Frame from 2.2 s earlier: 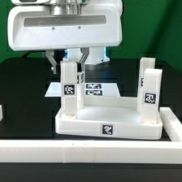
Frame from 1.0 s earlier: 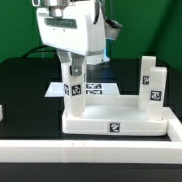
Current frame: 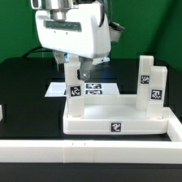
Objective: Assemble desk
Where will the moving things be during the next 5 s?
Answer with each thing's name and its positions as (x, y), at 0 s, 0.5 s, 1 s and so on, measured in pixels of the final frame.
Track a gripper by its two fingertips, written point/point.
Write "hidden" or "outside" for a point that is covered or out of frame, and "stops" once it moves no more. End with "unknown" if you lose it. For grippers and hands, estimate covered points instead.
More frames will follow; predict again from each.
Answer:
gripper: (65, 72)/(79, 79) (60, 75)/(89, 77) (58, 76)/(92, 75) (66, 76)/(81, 76) (66, 76)/(81, 76) (67, 76)/(78, 78) (71, 75)/(75, 79) (73, 75)/(75, 79) (67, 75)/(83, 81) (62, 76)/(90, 79) (59, 78)/(93, 78)

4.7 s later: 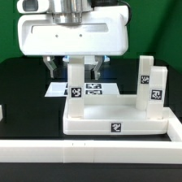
white desktop with three attached legs: (117, 107) (117, 107) (117, 107) (117, 108) (117, 110) stops
gripper: (59, 78)/(91, 79) (59, 78)/(93, 77) (68, 78)/(83, 77) (68, 77)/(82, 78) (69, 78)/(78, 80) (69, 78)/(74, 81) (64, 77)/(80, 82) (63, 79)/(93, 81) (60, 79)/(94, 79) (55, 78)/(89, 76) (65, 78)/(80, 77)

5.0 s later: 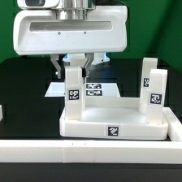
gripper: (65, 78)/(80, 77) (66, 77)/(80, 78) (68, 77)/(78, 79) (66, 77)/(81, 80) (60, 77)/(91, 79) (61, 78)/(95, 77) (60, 78)/(94, 77) (69, 78)/(84, 78) (65, 78)/(80, 78) (67, 78)/(79, 79) (69, 77)/(77, 80)

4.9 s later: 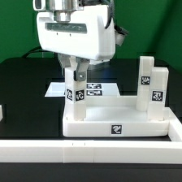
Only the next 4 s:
white desk leg: (76, 94) (76, 94) (76, 94) (76, 94) (76, 94) (76, 94) (75, 94) (69, 93) (63, 94)
white desktop with three attached legs: (117, 108) (117, 108) (117, 108) (117, 108) (117, 108) (117, 108) (117, 109) (113, 111) (108, 114)
gripper: (69, 77)/(78, 80) (66, 77)/(82, 81) (60, 79)/(92, 82) (61, 81)/(95, 80) (61, 82)/(92, 79) (69, 83)/(83, 82) (68, 83)/(83, 82) (62, 81)/(75, 83) (55, 80)/(71, 83)

